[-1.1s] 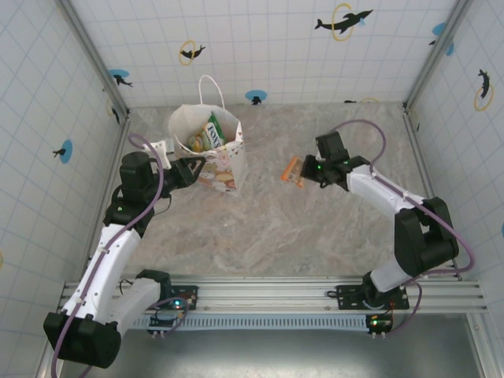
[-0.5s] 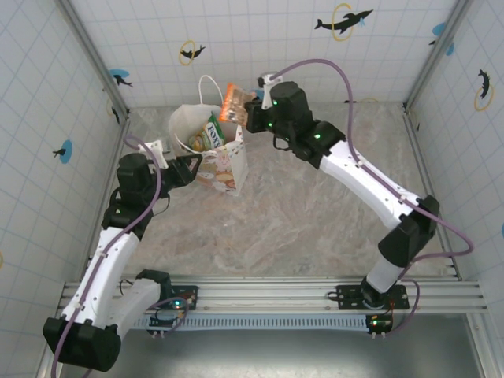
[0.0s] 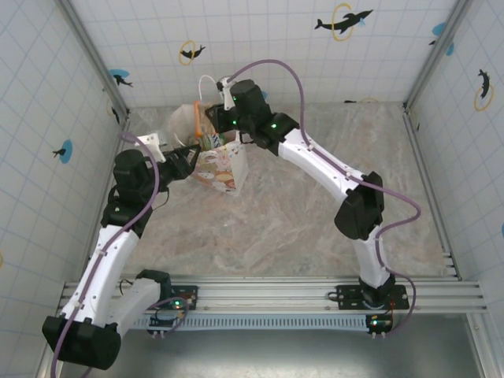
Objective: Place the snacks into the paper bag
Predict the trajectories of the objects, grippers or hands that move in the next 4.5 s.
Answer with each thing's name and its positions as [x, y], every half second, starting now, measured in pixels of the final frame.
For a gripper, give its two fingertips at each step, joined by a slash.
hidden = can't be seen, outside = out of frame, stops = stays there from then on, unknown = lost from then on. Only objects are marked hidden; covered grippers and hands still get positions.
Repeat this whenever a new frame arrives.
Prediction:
patterned paper bag: [210, 147] [215, 149] [219, 150] [222, 152] stops
green Fox's candy packet: [208, 136] [214, 139] [219, 142] [223, 144] stops
robot's left gripper: [189, 149]/[199, 147] [197, 145]/[201, 144] [218, 140]/[218, 140] [252, 145]/[256, 145] [210, 151]/[226, 150] [163, 191]/[189, 180] [135, 207]/[161, 193] [136, 205]/[161, 194] [140, 200]/[166, 191] [140, 200]/[166, 191]
robot's right gripper: [207, 112]/[215, 110] [224, 123]/[235, 120] [263, 138]/[275, 137] [285, 141]/[298, 141] [303, 149]/[317, 149] [327, 178]/[343, 179] [346, 192]/[373, 197] [347, 200]/[374, 204] [352, 192]/[379, 197] [351, 192]/[379, 196]

